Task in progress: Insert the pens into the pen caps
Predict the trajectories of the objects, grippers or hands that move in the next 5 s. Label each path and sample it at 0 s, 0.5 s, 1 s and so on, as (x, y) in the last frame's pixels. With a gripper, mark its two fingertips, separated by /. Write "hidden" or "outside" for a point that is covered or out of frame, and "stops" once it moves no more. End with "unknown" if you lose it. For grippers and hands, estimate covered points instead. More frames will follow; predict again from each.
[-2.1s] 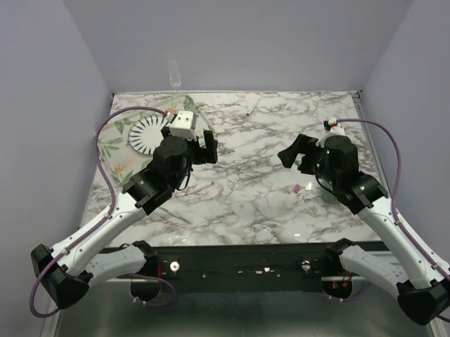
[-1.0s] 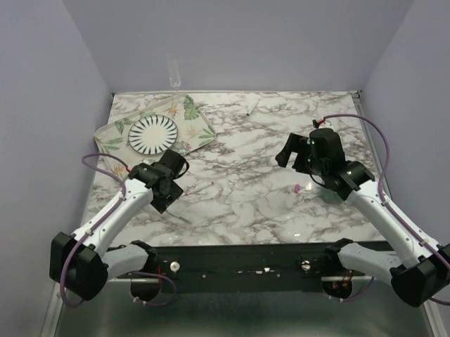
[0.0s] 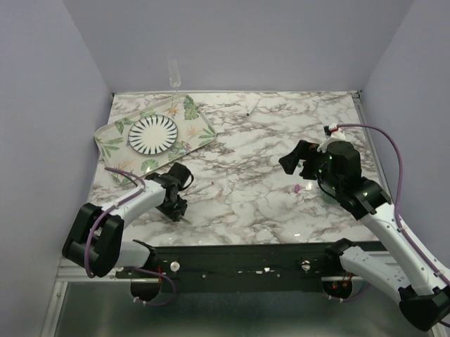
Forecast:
green pen: (176, 216) (195, 194) (218, 169) (230, 161) (232, 161) (232, 161) (262, 152) (284, 151) (291, 153) stops
robot's left gripper: (178, 220)/(182, 216) (183, 210)/(183, 210) (219, 172)/(219, 172) (235, 166)/(235, 166) (237, 171)/(237, 171) (235, 170)/(238, 169) (209, 173)/(225, 168) (201, 204)/(212, 194) (221, 180)/(226, 177) (227, 182)/(227, 182) (220, 197)/(220, 197)
robot's right gripper: (281, 158)/(302, 162) (270, 165)/(289, 166) (248, 174)/(256, 173) (235, 184)/(239, 180) (233, 180)/(235, 178) (233, 179)/(233, 179) (257, 170)/(257, 170) (277, 166)/(277, 166) (284, 167)/(284, 167) stops

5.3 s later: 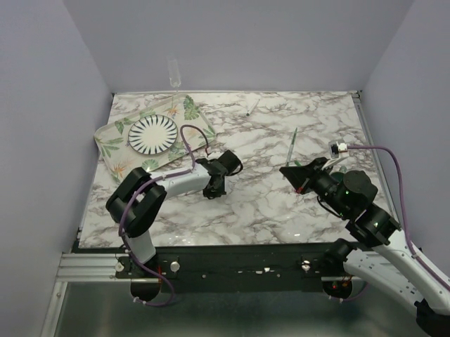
robot's left gripper: (214, 195)/(214, 195) (202, 191)/(207, 189) (203, 192)/(207, 183) (214, 189)/(216, 182) (215, 187)/(217, 180) (215, 189)/(217, 182) (214, 189)/(216, 183) (214, 190)/(216, 184) (212, 195)/(214, 189) (207, 198)/(210, 193) (208, 196)/(208, 196)
robot's right gripper: (283, 167)/(283, 167) (283, 167)/(283, 167) (286, 167)/(286, 167) (286, 170)/(286, 170) (289, 170)/(289, 170) stops

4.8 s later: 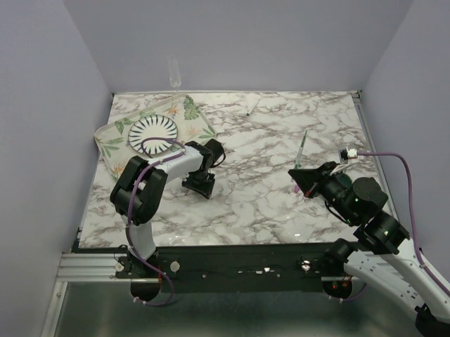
green pen: (299, 156) (291, 160) (253, 177) (244, 177) (242, 170) (241, 167) (239, 167) stops
clear pen cap: hidden hidden hidden (234, 124) (235, 133) (234, 134) (231, 133) (229, 132) (228, 131) (229, 135) (229, 140)
robot's left gripper: (207, 198)/(209, 195) (208, 194)/(208, 194) (230, 141)/(230, 141) (236, 126)/(236, 126) (237, 136)/(237, 136) (236, 137)/(236, 137) (233, 135)/(233, 135) (231, 134)/(231, 134) (231, 134)/(231, 134) (231, 137)/(231, 137) (232, 138)/(232, 138)
robot's right gripper: (292, 169)/(292, 169) (288, 170)/(288, 170) (253, 192)/(253, 192) (243, 194)/(243, 194) (242, 185)/(242, 185) (240, 183)/(240, 183) (239, 183)/(239, 183) (237, 185)/(237, 185) stops

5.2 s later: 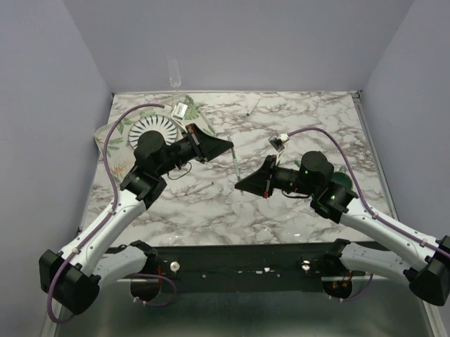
green pen: (237, 168) (238, 168) (243, 163) (247, 161) (246, 164) (243, 164) (243, 162) (243, 159) (244, 154) (244, 159) (244, 171)
clear pen cap: (230, 142) (233, 143) (239, 139) (243, 137) (242, 140) (239, 140) (239, 139) (238, 137) (238, 133) (240, 138) (240, 150)
robot's left gripper: (233, 143)/(233, 143) (235, 146)/(235, 146) (240, 151)/(243, 153) (238, 140)/(244, 146) (241, 130)/(248, 135) (244, 132)/(244, 132) (243, 136)/(243, 136) (244, 130)/(244, 130) (241, 127)/(241, 127) (220, 105)/(235, 105) (183, 127)/(205, 125)
robot's right gripper: (236, 184)/(236, 184) (237, 184)/(237, 184) (242, 179)/(242, 179) (245, 179)/(245, 179) (244, 181)/(244, 181) (242, 181)/(242, 181) (244, 180)/(244, 180) (244, 171)/(244, 171) (244, 168)/(244, 168) (246, 176)/(246, 176) (247, 188)/(247, 188)

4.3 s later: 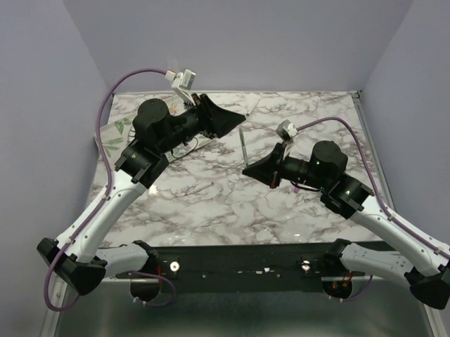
green pen: (245, 153) (244, 171) hidden hidden (252, 179) (252, 179) (252, 179) (252, 179) (252, 179) hidden hidden
clear pen cap: (240, 132) (240, 150) hidden hidden hidden hidden hidden hidden hidden hidden hidden
robot's left gripper: (236, 113)/(244, 115) (195, 110)/(216, 108) (172, 133)/(196, 130) (168, 131)/(192, 128) (168, 132)/(192, 128) (167, 153)/(183, 135) (146, 156)/(166, 145) (138, 156)/(161, 148) (134, 156)/(158, 148) (134, 156)/(157, 148) (175, 167)/(191, 160)
robot's right gripper: (244, 169)/(244, 169) (244, 182)/(244, 182) (249, 187)/(250, 187) (250, 188)/(253, 188) (250, 188)/(254, 188) (247, 174)/(254, 173) (207, 176)/(214, 168) (199, 186)/(204, 176) (202, 191)/(205, 184) (214, 191)/(214, 191) (221, 191)/(222, 190)

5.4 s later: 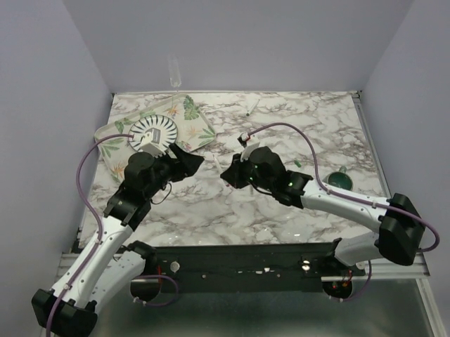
white pen with pink tip: (221, 171) (220, 169) (219, 168) (219, 172) (219, 178) (219, 180) (219, 180) (221, 175) (222, 168) (219, 156) (210, 143)
robot's left gripper: (189, 161)/(203, 157) (207, 160)/(215, 158) (219, 159)/(219, 159) (224, 160)/(224, 160) (224, 170)/(224, 170) (224, 172)/(224, 172) (224, 171)/(225, 173) (224, 171)/(227, 176) (225, 174)/(227, 178) (225, 170)/(225, 170) (207, 153)/(207, 153)
robot's right gripper: (222, 174)/(223, 174) (220, 170)/(221, 170) (218, 170)/(218, 170) (221, 172)/(228, 167) (219, 157)/(225, 154) (217, 162)/(221, 160) (218, 163)/(218, 163) (223, 156)/(223, 156) (223, 152)/(223, 152) (223, 157)/(234, 153) (275, 170)/(286, 177)

